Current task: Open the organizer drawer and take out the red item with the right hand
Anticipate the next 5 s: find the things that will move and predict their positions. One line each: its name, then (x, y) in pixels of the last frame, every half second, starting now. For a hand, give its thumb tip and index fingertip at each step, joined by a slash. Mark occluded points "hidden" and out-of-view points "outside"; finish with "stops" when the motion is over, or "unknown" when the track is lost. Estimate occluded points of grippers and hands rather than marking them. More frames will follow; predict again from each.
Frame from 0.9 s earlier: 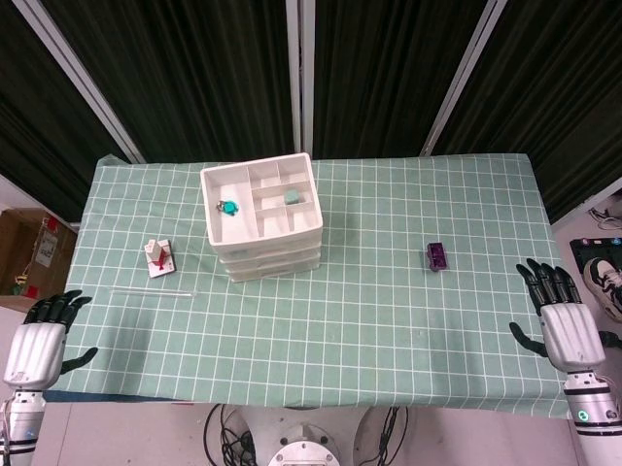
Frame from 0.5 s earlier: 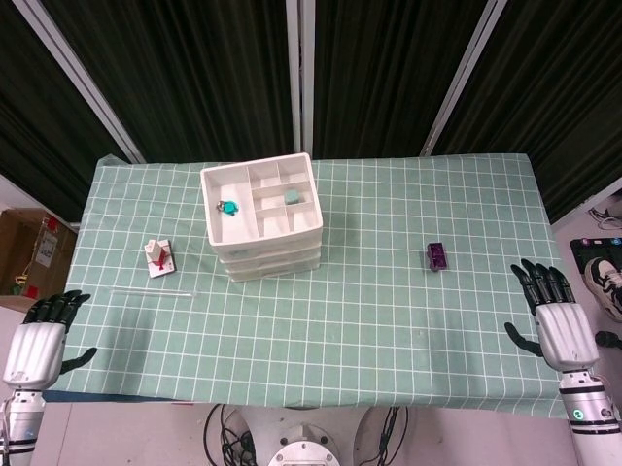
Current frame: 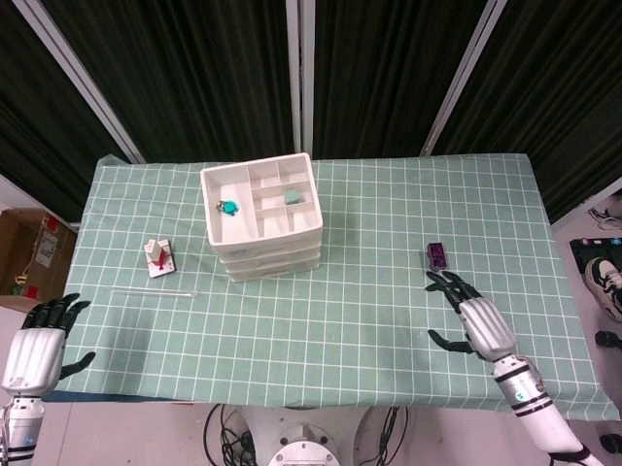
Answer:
clear plastic drawer: (264, 217) (264, 217) (264, 217) (263, 217) (260, 217) (263, 233) (263, 238) (263, 238) (264, 243) (268, 269) (272, 275)
small red cap: hidden hidden hidden hidden hidden (254, 248) (254, 248) (254, 248) (255, 252) (259, 276) (263, 283)
left robot hand: (94, 353)/(90, 303) (104, 357)/(104, 310) stops
right robot hand: (429, 331)/(426, 288) (329, 316)/(318, 263) (284, 295)/(270, 251) (268, 291)/(253, 254) (266, 289)/(250, 254) (273, 308)/(256, 271) (287, 316)/(266, 272) (297, 296)/(278, 249) (298, 288)/(279, 256) (307, 309)/(287, 288) (322, 324)/(295, 277)

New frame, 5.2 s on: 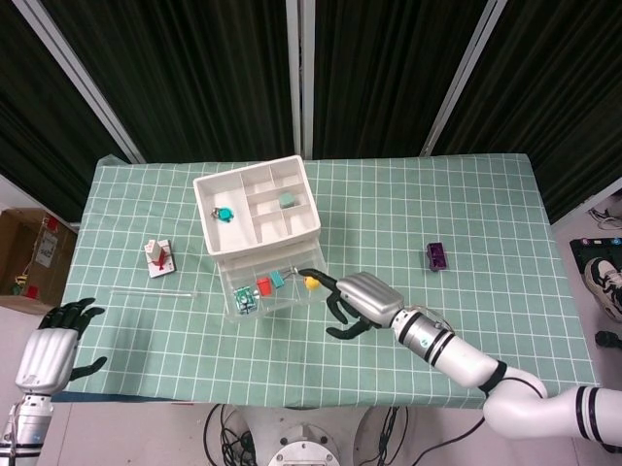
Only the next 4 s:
small red cap: (264, 285) (264, 285) (264, 285) (264, 285) (265, 283) (282, 279) (344, 278) (365, 301) (346, 311)
right robot hand: (328, 330)/(298, 273) (303, 298)/(289, 280) (275, 294)/(257, 273) (270, 295)/(252, 276) (268, 294)/(255, 277) (281, 290)/(274, 276) (340, 290)/(336, 274) (366, 311)/(359, 290) (374, 310)/(352, 259)

